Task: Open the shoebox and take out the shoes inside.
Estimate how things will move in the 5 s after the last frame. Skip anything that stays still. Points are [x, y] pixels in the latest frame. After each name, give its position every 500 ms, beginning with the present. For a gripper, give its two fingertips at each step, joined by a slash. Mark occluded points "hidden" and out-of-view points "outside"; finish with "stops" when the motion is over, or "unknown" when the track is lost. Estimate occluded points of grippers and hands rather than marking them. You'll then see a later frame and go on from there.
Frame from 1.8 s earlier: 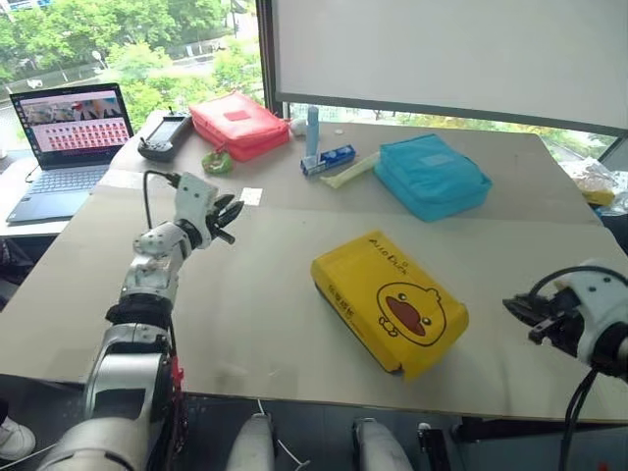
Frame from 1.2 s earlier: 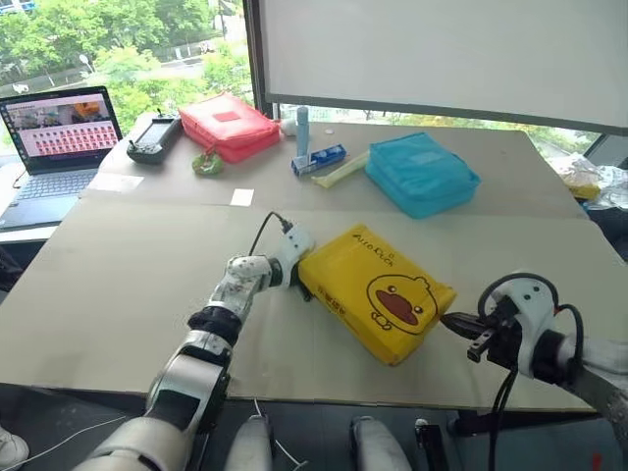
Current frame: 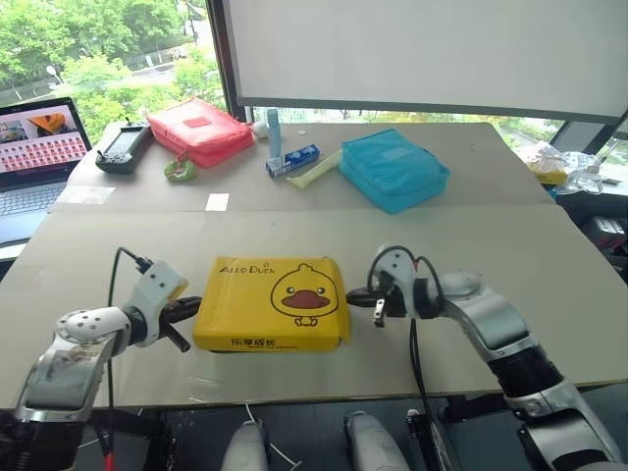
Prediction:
yellow duck shoebox: [272, 304] [274, 304] [266, 298] [265, 294] [258, 297] [252, 293] [237, 284] [249, 278] [248, 281] [245, 276] [244, 272]
left gripper: [201, 298]/[203, 305] [176, 274]/[187, 301] [158, 261]/[176, 312] [150, 283]/[172, 333] [137, 300]/[161, 347] [147, 290]/[171, 338] [148, 291]/[172, 339] [145, 297]/[171, 345] [142, 294]/[169, 342] [134, 299]/[162, 346] [131, 299]/[160, 348]
right gripper: [345, 298]/[347, 293] [365, 309]/[367, 305] [349, 302]/[351, 298] [330, 228]/[333, 225] [358, 299]/[361, 296] [327, 307]/[329, 302] [311, 284]/[313, 279] [319, 277]/[321, 271] [319, 317]/[321, 312] [290, 299]/[293, 296] [286, 303]/[289, 300]

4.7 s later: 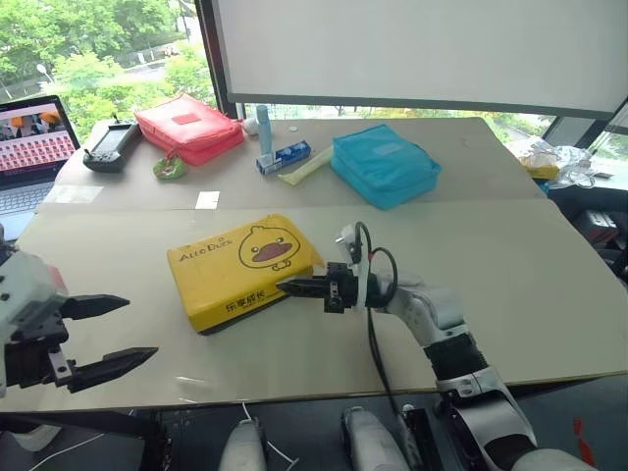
yellow duck shoebox: [243, 273] [244, 272] [234, 273] [220, 249] [203, 225] [202, 233] [208, 246] [207, 246] [208, 246] [203, 247] [200, 247]
left gripper: [130, 301]/[159, 348] [132, 298]/[160, 347] [140, 296]/[167, 345] [147, 296]/[172, 345] [149, 294]/[175, 343] [133, 278]/[167, 321] [112, 255]/[156, 291] [100, 249]/[149, 280] [100, 267]/[151, 294] [103, 266]/[154, 294] [106, 264]/[158, 292]
right gripper: [276, 286]/[279, 283] [290, 312]/[293, 308] [270, 303]/[273, 299] [273, 217]/[276, 213] [266, 191]/[270, 187] [260, 218]/[265, 214] [258, 192]/[263, 178] [234, 228]/[235, 183] [226, 243]/[228, 201] [223, 247]/[222, 206] [225, 240]/[224, 214]

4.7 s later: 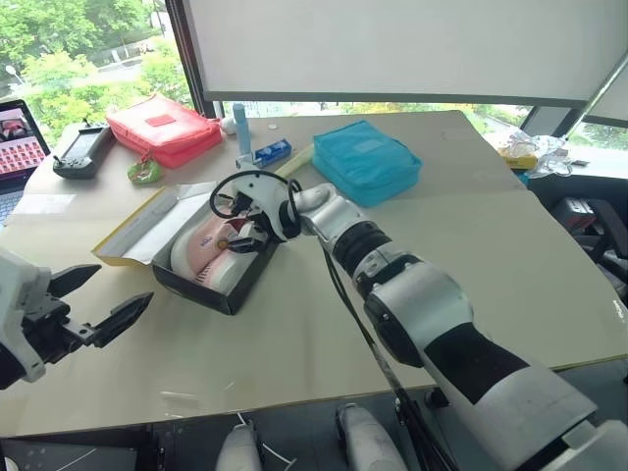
yellow duck shoebox: [200, 247] [200, 247] [200, 247] [199, 248] [195, 250] [181, 261] [174, 265] [179, 263] [183, 262] stops
pink shoe with white sole: [207, 241] [207, 241] [207, 241] [205, 241] [199, 243] [183, 252] [175, 256] [180, 254] [184, 252] stops
pink shoe with white sole: [232, 259] [232, 259] [232, 259] [231, 259] [226, 261] [201, 274] [188, 281] [193, 279] stops
left gripper: [102, 265]/[154, 292] [109, 263]/[161, 292] [115, 260]/[165, 288] [120, 258]/[168, 285] [123, 263]/[171, 290] [119, 267]/[169, 295] [85, 271]/[135, 296] [19, 287]/[80, 296] [9, 276]/[73, 282] [28, 264]/[77, 268] [58, 270]/[76, 272]
right gripper: [225, 245]/[222, 206] [225, 236]/[226, 219] [208, 236]/[216, 227] [261, 175]/[280, 151] [271, 194]/[287, 172] [262, 244]/[277, 218] [257, 235]/[268, 197] [220, 247]/[220, 223] [243, 236]/[249, 208] [281, 216]/[291, 190] [307, 209]/[313, 199]

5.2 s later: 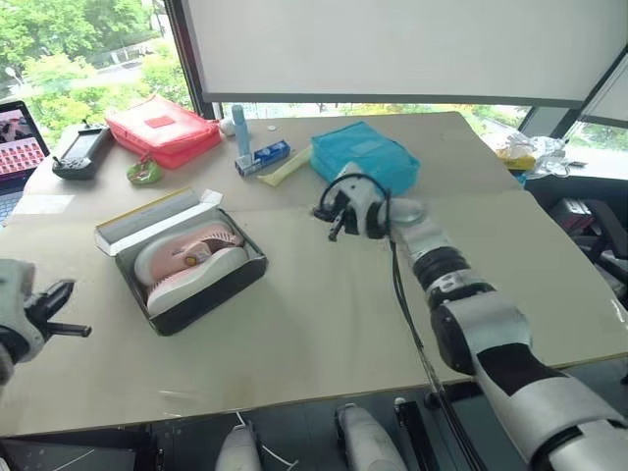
yellow duck shoebox: [185, 262] [190, 257] [258, 251] [313, 262] [317, 262] [315, 262] [314, 262] [308, 264] [300, 268] [294, 220] [303, 231]
pink shoe with white sole: [186, 251] [193, 248] [259, 242] [314, 255] [318, 255] [316, 255] [314, 255] [307, 257] [297, 258] [295, 226] [305, 222]
pink shoe with white sole: [197, 278] [204, 274] [260, 270] [308, 287] [311, 287] [310, 287] [308, 287] [303, 289] [297, 292] [290, 265] [291, 252]
left gripper: [67, 281]/[75, 282] [139, 283]/[147, 287] [203, 276]/[208, 281] [250, 272]/[254, 277] [178, 210]/[191, 224] [194, 215]/[215, 243] [211, 221]/[239, 263] [208, 216]/[237, 258] [207, 213]/[237, 254] [210, 215]/[239, 255] [217, 212]/[245, 252]
right gripper: [312, 213]/[316, 208] [264, 252]/[268, 247] [323, 262]/[326, 257] [372, 286]/[374, 281] [422, 241]/[428, 236] [375, 254]/[380, 231] [329, 266]/[332, 225] [323, 265]/[325, 231] [317, 264]/[316, 240] [320, 222]/[320, 209] [326, 224]/[326, 212]

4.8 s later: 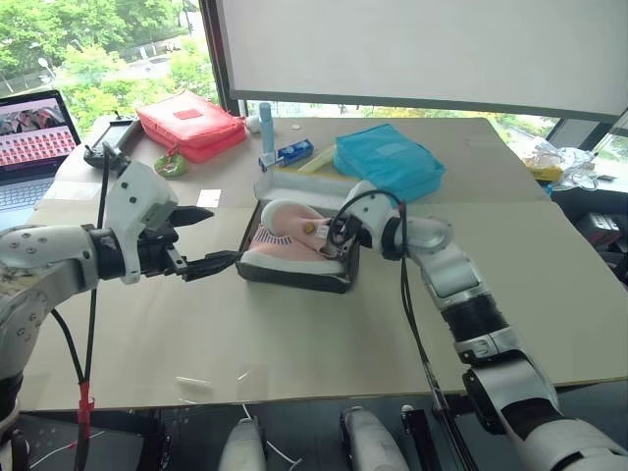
pink shoe with white sole: [305, 226] [304, 216] [296, 203] [329, 179] [412, 218] [453, 245] [458, 253] [457, 253] [455, 252] [455, 252] [463, 255]
pink shoe with white sole: [290, 254] [292, 248] [287, 249] [288, 252] [292, 251] [292, 251] [290, 251] [288, 250] [287, 248] [278, 215] [393, 201]
left gripper: [215, 213]/[243, 253] [220, 211]/[248, 251] [224, 212]/[252, 251] [228, 211]/[255, 250] [235, 213]/[261, 251] [233, 212]/[259, 251] [220, 218]/[247, 254] [208, 224]/[239, 259] [201, 227]/[234, 262] [211, 226]/[244, 259] [234, 223]/[260, 258]
right gripper: [328, 232]/[329, 220] [323, 212]/[322, 200] [317, 196]/[320, 183] [355, 176]/[360, 164] [430, 209]/[435, 200] [501, 209]/[520, 199] [407, 227]/[422, 201] [317, 253]/[321, 221] [304, 261]/[310, 238] [295, 229]/[305, 207] [407, 220]/[425, 202]

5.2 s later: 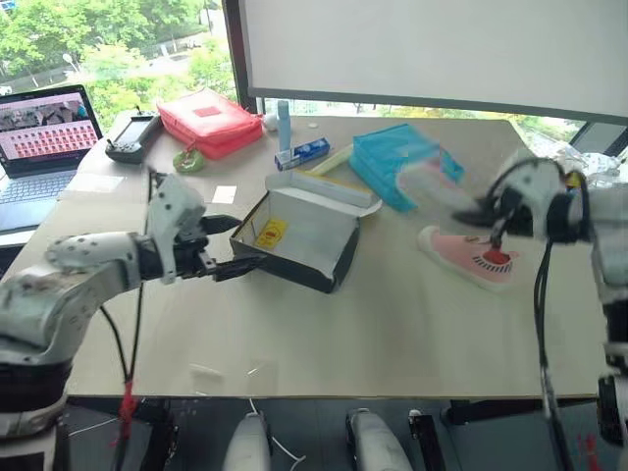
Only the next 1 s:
pink shoe with white sole: [440, 195] [444, 230] [432, 262]
right gripper: [452, 216]/[473, 200] [454, 257]/[471, 241] [429, 289]/[443, 251]

